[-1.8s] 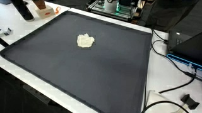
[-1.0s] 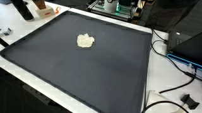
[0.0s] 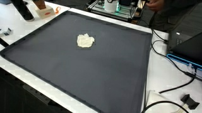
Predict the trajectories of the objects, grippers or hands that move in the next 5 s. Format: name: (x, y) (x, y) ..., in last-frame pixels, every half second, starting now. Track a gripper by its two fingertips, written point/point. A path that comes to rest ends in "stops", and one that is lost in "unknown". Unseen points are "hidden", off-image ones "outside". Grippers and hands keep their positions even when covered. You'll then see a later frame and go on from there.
white dough scraper: hidden hidden hidden hidden (87, 1) (94, 9) (95, 19) (92, 24) (90, 27) (89, 27) (87, 25)
gripper: outside outside outside outside outside (94, 9)/(94, 8) (94, 18)/(94, 18) (91, 23)/(91, 23) (88, 26)/(88, 25) (87, 26)/(87, 26) (86, 25)/(86, 24)

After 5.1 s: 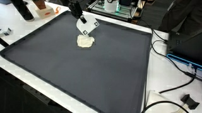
white dough scraper: (87, 24) (86, 16) (85, 8) (83, 2) (82, 1) (80, 2) (76, 6) (75, 12) (74, 15) (74, 17) (74, 20)
gripper: (86, 23)/(86, 23) (84, 16)/(85, 16) (83, 6)/(83, 6) (81, 1)/(81, 1) outside outside (74, 4)/(74, 5) (73, 11)/(73, 11) (73, 15)/(73, 15) (73, 17)/(73, 18) (74, 20)/(74, 21)

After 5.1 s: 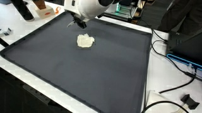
white dough scraper: (74, 21) (73, 23) (74, 21) (76, 15) (80, 8) (83, 4) (84, 2) (85, 6) (86, 15) (88, 24) (90, 32)
gripper: (74, 21)/(74, 22) (73, 23)/(73, 24) (73, 19)/(74, 19) (75, 12)/(75, 12) (79, 5)/(79, 5) (81, 0)/(82, 0) outside outside (84, 8)/(85, 8) (85, 24)/(86, 24) (88, 32)/(89, 31)

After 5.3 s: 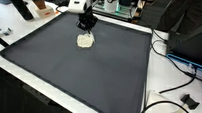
white dough scraper: (91, 36) (91, 37) (91, 37) (90, 35) (89, 35) (90, 35) (92, 38) (92, 39) (90, 37) (89, 33) (92, 30)
small piece of dough: (92, 39) (92, 39) (93, 39) (92, 38) (91, 37) (91, 38) (93, 39) (94, 40) (92, 37) (91, 34) (91, 33)
gripper: (89, 34)/(90, 33) (89, 35)/(90, 35) (89, 35)/(90, 34) (87, 33)/(88, 33) (86, 32)/(86, 31) (87, 33)/(87, 33) (89, 36)/(89, 36) (89, 37)/(90, 37) (88, 35)/(88, 35) (87, 30)/(87, 30) (89, 28)/(89, 28)

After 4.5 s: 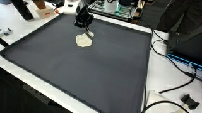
white dough scraper: (89, 33) (92, 30) (91, 25) (90, 21) (91, 18) (91, 19) (92, 20) (93, 21) (93, 26) (94, 31) (95, 35)
gripper: (87, 30)/(87, 30) (89, 28)/(90, 28) (89, 22)/(89, 22) (89, 17)/(89, 17) (89, 15)/(90, 15) (90, 14)/(90, 14) (89, 14)/(90, 14) (91, 20)/(92, 20) (93, 27)/(94, 27) (94, 30)/(94, 30) (93, 34)/(94, 33)

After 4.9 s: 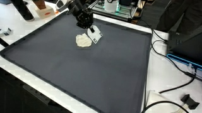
white dough scraper: (95, 34) (94, 36) (94, 37) (93, 36) (92, 35) (93, 30) (93, 24) (92, 20) (91, 16) (93, 13) (95, 11)
gripper: (93, 33)/(94, 33) (93, 35)/(94, 35) (92, 36)/(93, 36) (91, 36)/(91, 36) (90, 34)/(90, 34) (91, 28)/(91, 28) (92, 23)/(92, 23) (90, 18)/(91, 19) (89, 14)/(89, 14) (93, 10)/(93, 10) (93, 10)/(93, 10)

